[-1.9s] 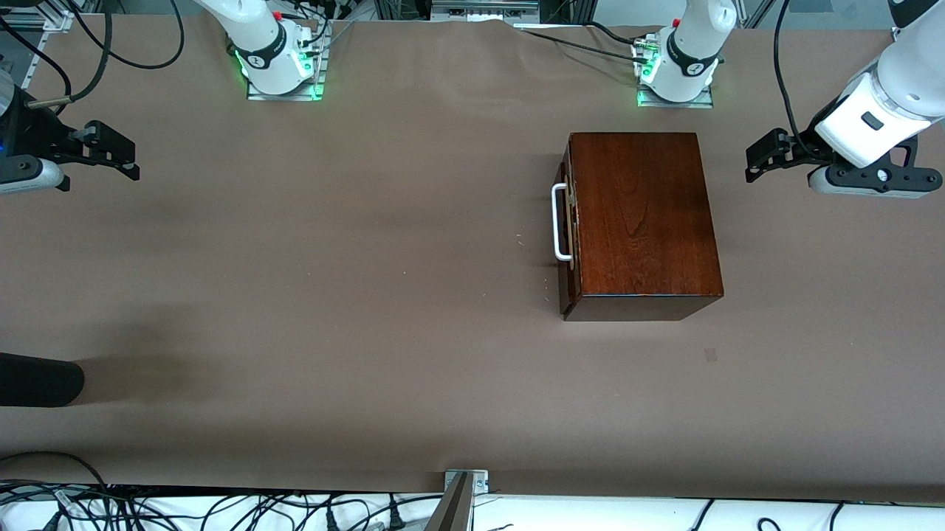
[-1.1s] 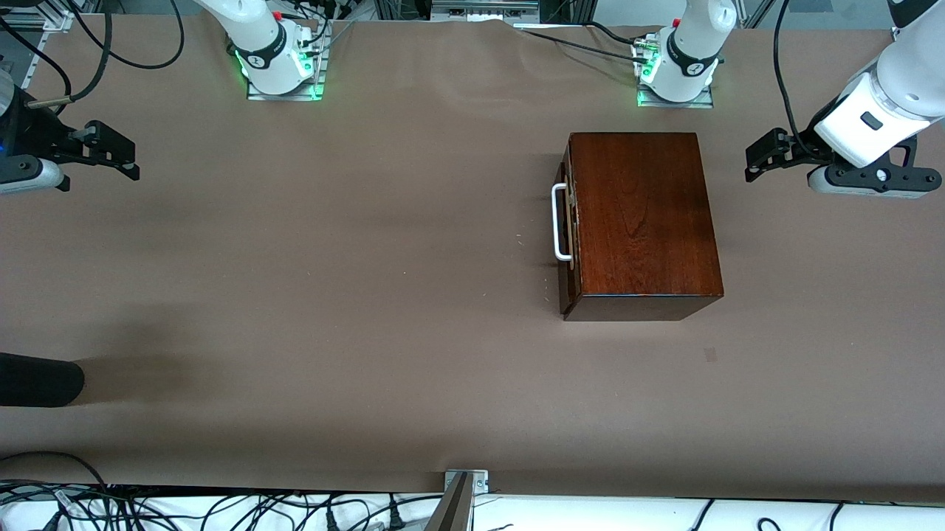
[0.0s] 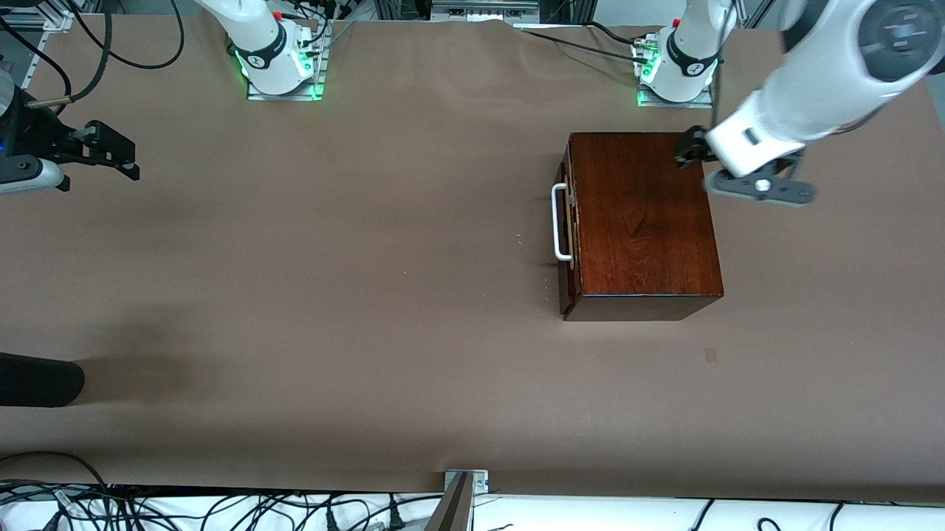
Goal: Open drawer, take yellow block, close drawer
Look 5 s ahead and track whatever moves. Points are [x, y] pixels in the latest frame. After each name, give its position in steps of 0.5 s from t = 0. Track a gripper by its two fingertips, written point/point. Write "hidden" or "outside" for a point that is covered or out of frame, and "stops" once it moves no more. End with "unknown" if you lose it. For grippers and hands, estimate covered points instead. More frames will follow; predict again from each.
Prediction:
wooden drawer with white handle: [631, 224] [631, 224] [631, 224] [631, 224] [631, 224] [628, 224] [613, 224] [593, 224] [585, 224] [576, 224] [573, 224]
yellow block: hidden hidden hidden hidden hidden hidden hidden [558, 207] [549, 207] [540, 207] [536, 209]
robot's left gripper: [682, 162]/[736, 171] [576, 181]/[627, 188] [518, 201]/[562, 204] [524, 211]/[566, 214] [525, 211]/[566, 212] [516, 216]/[556, 217] [498, 219]/[538, 217] [476, 218]/[516, 217] [468, 217]/[508, 217] [462, 218]/[502, 218] [459, 221]/[502, 221]

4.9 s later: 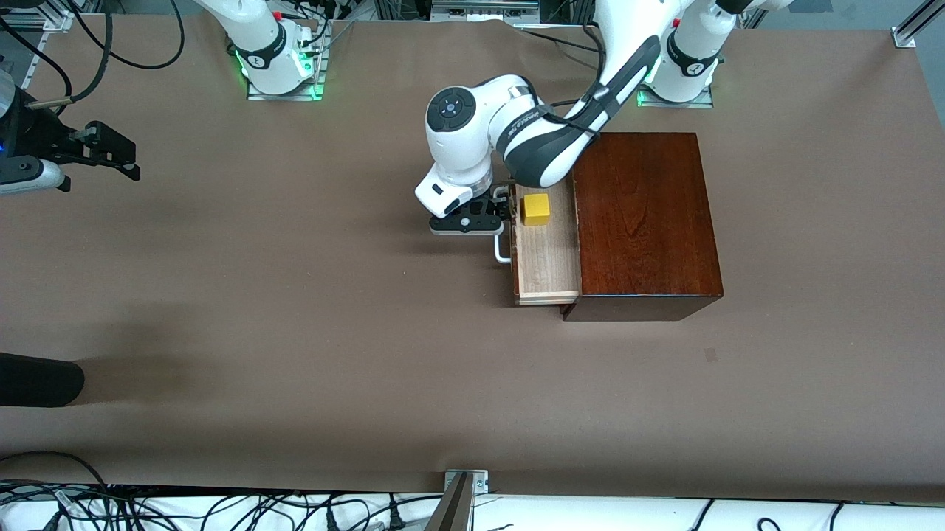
robot's left gripper: [455, 221]/[497, 222] [506, 216]/[554, 217] [655, 228]/[714, 231] [770, 226]/[830, 228] [776, 188]/[835, 191] [774, 188]/[834, 191] [774, 188]/[834, 191] [774, 188]/[834, 191] [771, 188]/[831, 190] [768, 185]/[828, 188] [761, 178]/[820, 182]
robot's right gripper: [71, 185]/[135, 176] [73, 185]/[136, 176] [104, 203]/[163, 190] [206, 204]/[258, 179] [304, 184]/[344, 142] [423, 184]/[440, 137] [499, 217]/[505, 176] [535, 212]/[538, 173] [535, 219]/[536, 182] [536, 220]/[536, 184] [535, 224]/[535, 194]

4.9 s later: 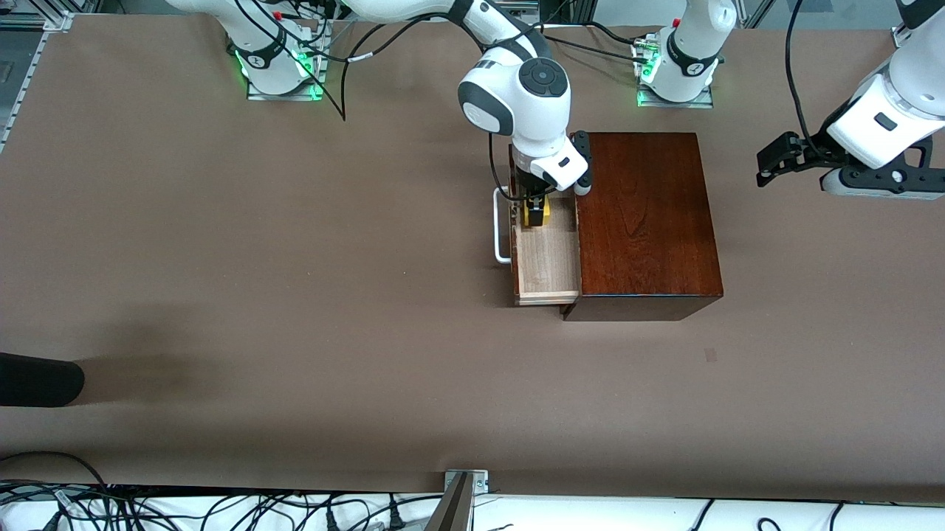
wooden drawer with white handle: [573, 224] [573, 224] [573, 224] [573, 224] [573, 224] [573, 224] [573, 224] [574, 224] [601, 224] [624, 224] [630, 224]
yellow block: [536, 209] [530, 199] [505, 195] [363, 231] [239, 260] [232, 262] [257, 264] [270, 267] stops
robot's left gripper: [763, 179]/[822, 183] [759, 175]/[818, 179] [753, 165]/[813, 170] [713, 131]/[764, 161] [625, 129]/[655, 173] [506, 153]/[522, 196] [488, 198]/[490, 240] [495, 207]/[492, 246] [517, 203]/[515, 244] [546, 204]/[547, 245] [562, 205]/[565, 247]
robot's right gripper: [534, 225]/[534, 192] [538, 222]/[538, 201] [512, 202]/[516, 178] [354, 250]/[376, 223] [204, 274]/[234, 252] [216, 263]/[243, 253] [245, 266]/[270, 261] [256, 267]/[279, 264] [261, 270]/[284, 266] [253, 273]/[283, 268] [193, 251]/[240, 244]

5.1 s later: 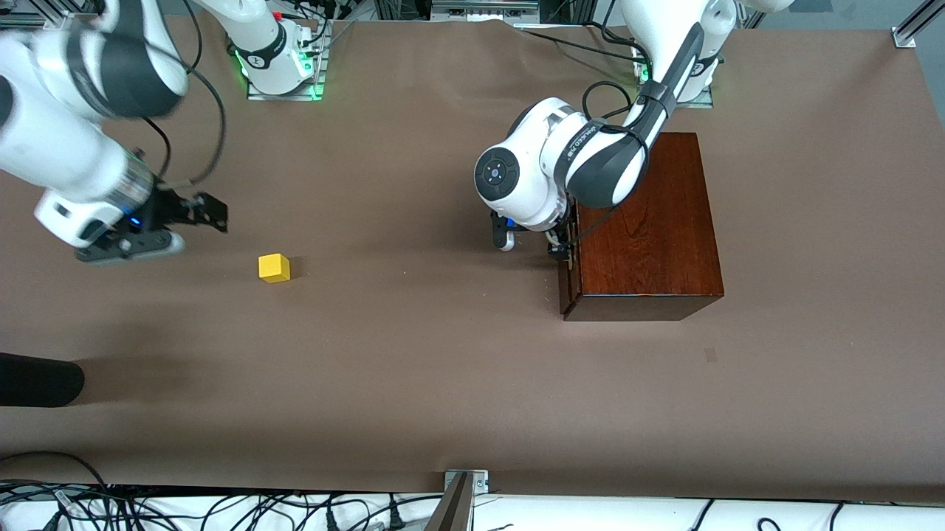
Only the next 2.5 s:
robot's left gripper: [567, 206]/[570, 248] [566, 202]/[569, 245] [565, 180]/[592, 220] [690, 192]/[743, 220] [763, 218]/[825, 223] [762, 195]/[821, 199]
robot's right gripper: [173, 238]/[224, 230] [115, 193]/[176, 181] [115, 187]/[176, 176] [116, 187]/[176, 176] [110, 187]/[171, 177] [105, 198]/[167, 188]

